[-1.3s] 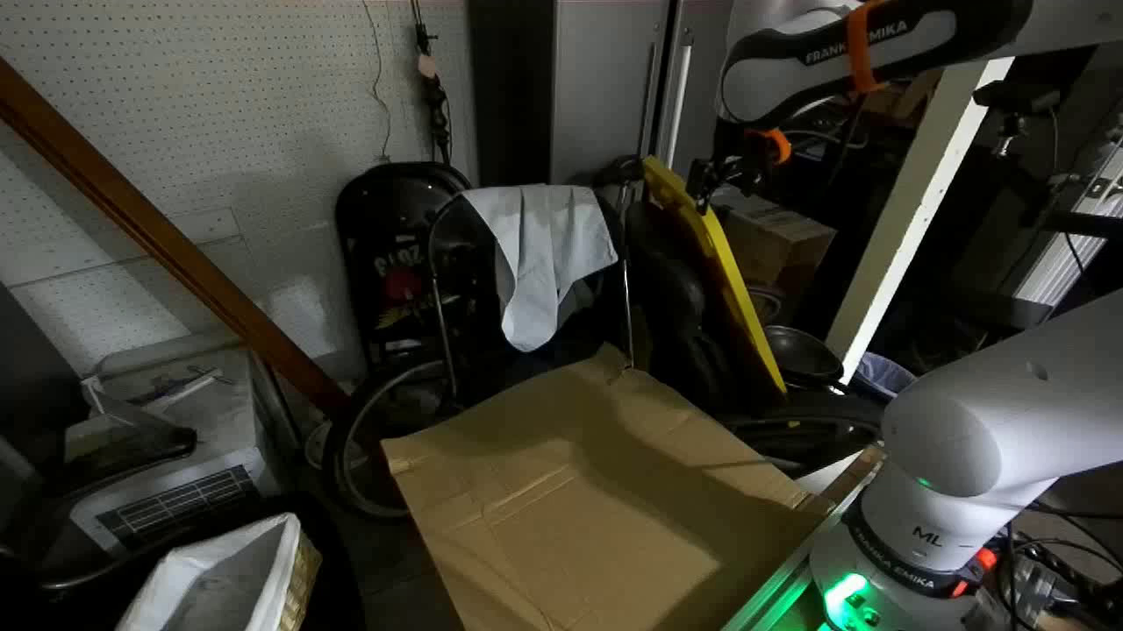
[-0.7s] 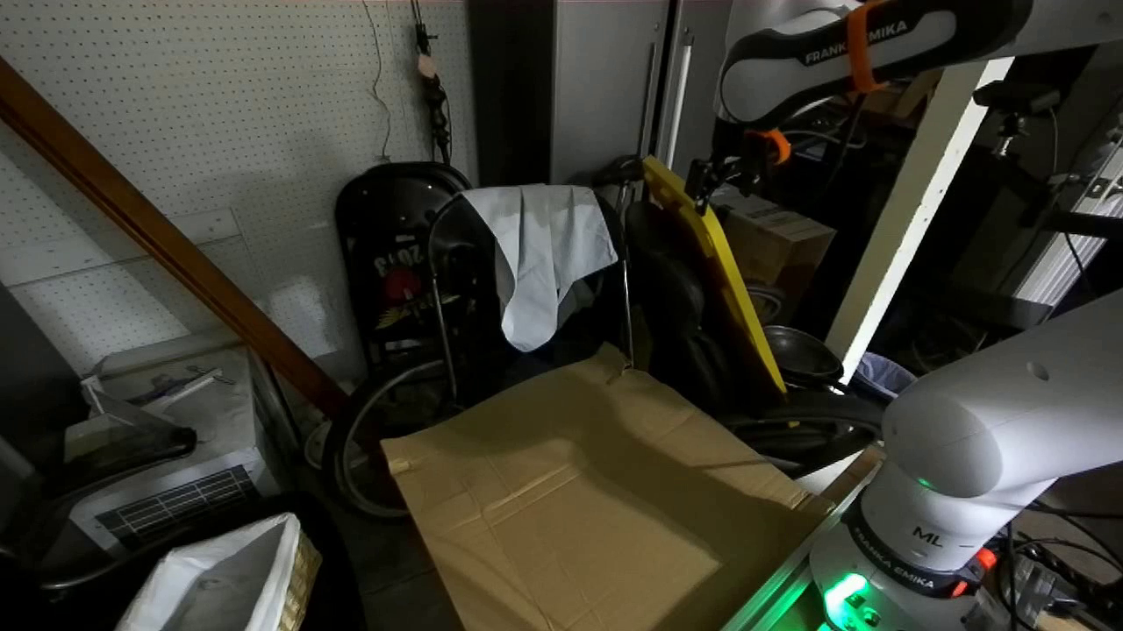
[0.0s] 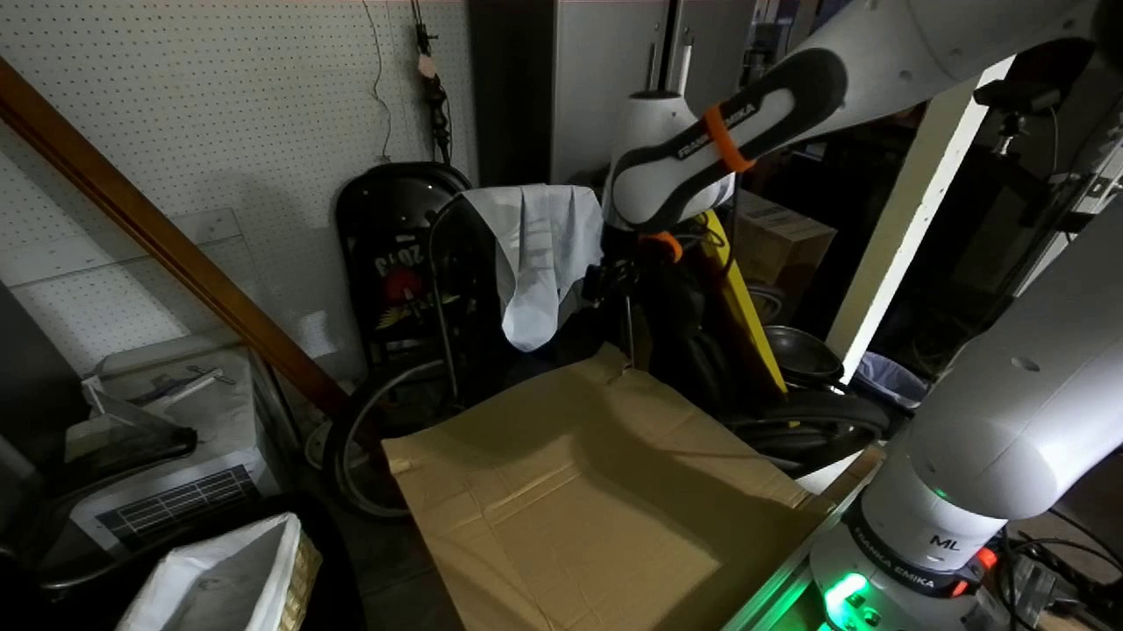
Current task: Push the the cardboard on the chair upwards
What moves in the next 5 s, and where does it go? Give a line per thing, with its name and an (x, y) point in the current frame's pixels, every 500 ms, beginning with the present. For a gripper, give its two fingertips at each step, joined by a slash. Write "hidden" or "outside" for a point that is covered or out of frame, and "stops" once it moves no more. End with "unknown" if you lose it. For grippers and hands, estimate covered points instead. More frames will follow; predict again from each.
gripper: (625, 294)/(595, 314) (615, 372)/(585, 387) (612, 367)/(582, 382) (601, 390)/(568, 402) (591, 408)/(554, 416) (585, 410)/(547, 420) (581, 392)/(545, 407) (575, 383)/(539, 397) (575, 385)/(539, 397) (568, 384)/(530, 387) (564, 381)/(527, 380)

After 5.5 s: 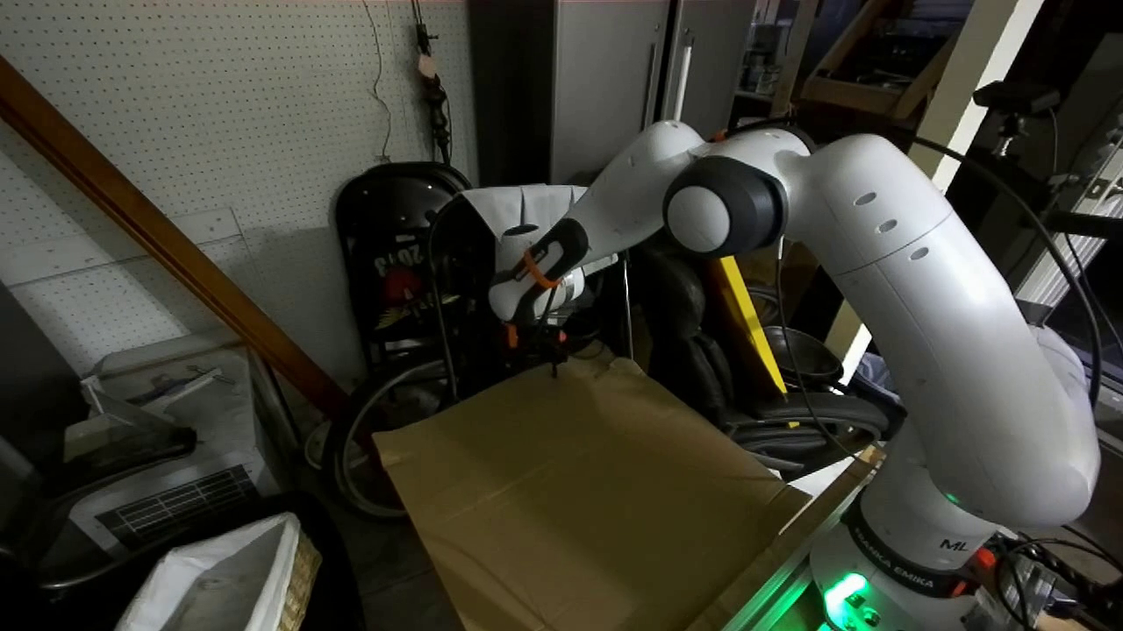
brown cardboard sheet: (577, 498) (574, 500) (570, 503) (567, 505) (567, 505) (567, 505) (565, 503) (557, 496) (549, 487) (541, 477) (539, 472)
gripper: (555, 374)/(518, 374) (545, 364)/(505, 367) (567, 369)/(527, 380) (569, 396)/(536, 419) (572, 401)/(542, 427) (564, 412)/(534, 438) (559, 422)/(527, 447) (554, 415)/(522, 440) (548, 407)/(517, 432) (544, 402)/(511, 425) (545, 401)/(511, 422)

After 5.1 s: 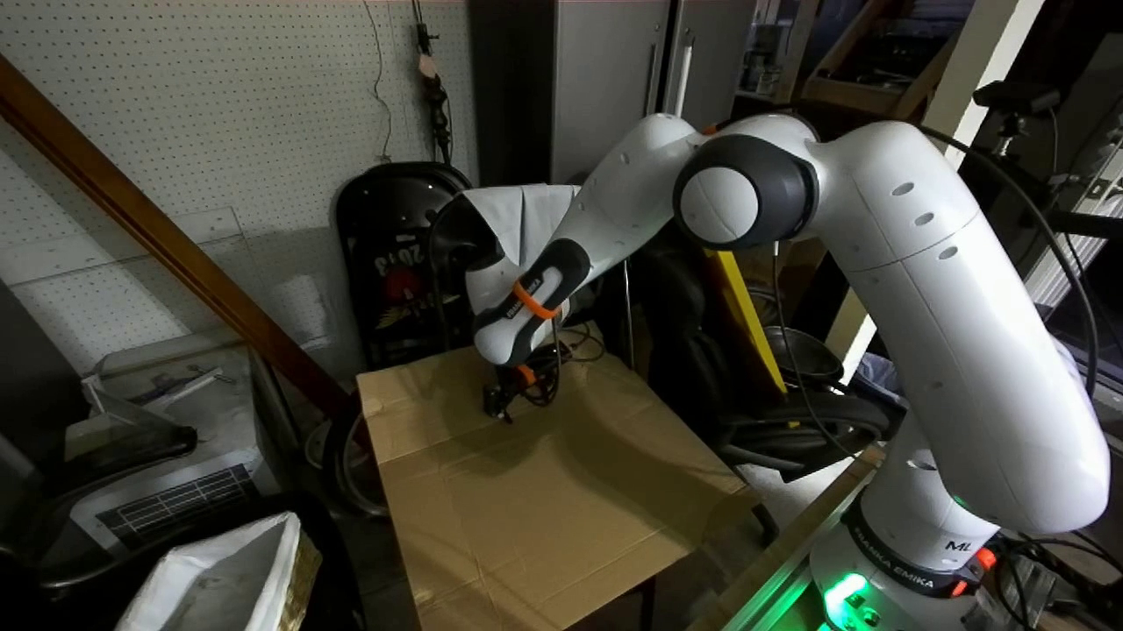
brown cardboard sheet: (539, 471) (539, 470) (539, 470) (540, 476) (544, 481) (547, 485) (551, 490) (553, 492) stops
gripper: (546, 400)/(512, 421) (553, 399)/(517, 418) (553, 399)/(517, 418) (557, 392)/(522, 411) (563, 392)/(527, 412) (567, 391)/(531, 410) (572, 399)/(538, 419) (573, 408)/(539, 429) (572, 404)/(539, 426) (569, 395)/(537, 418) (565, 382)/(533, 407)

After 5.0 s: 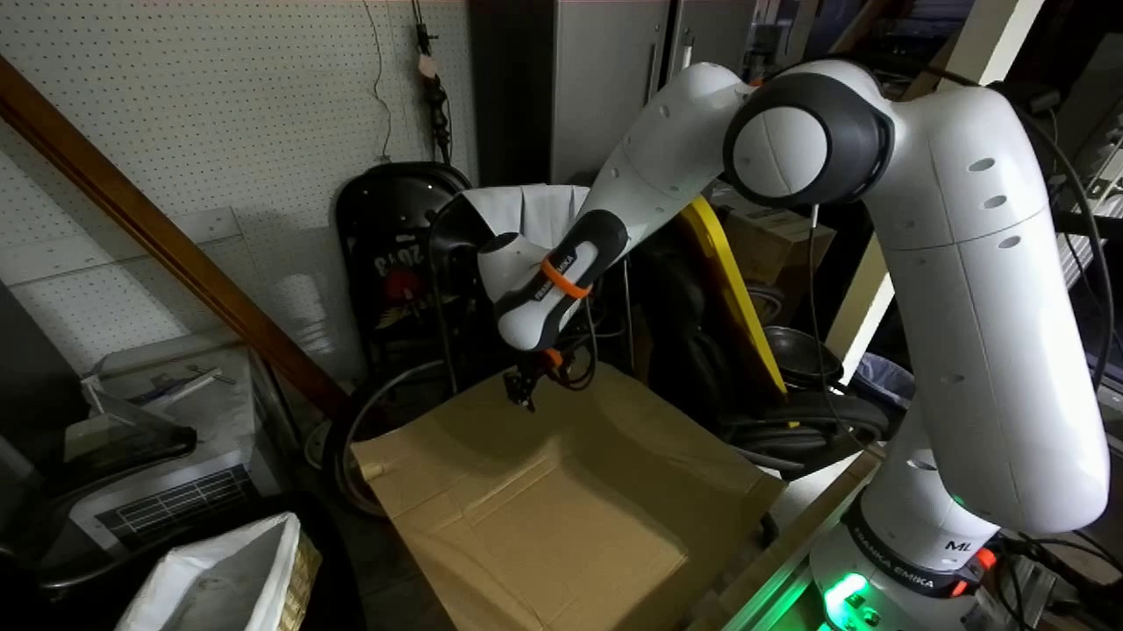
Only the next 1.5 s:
gripper: (565, 382)/(533, 407) (564, 375)/(533, 403) (560, 371)/(530, 402) (561, 340)/(526, 370)

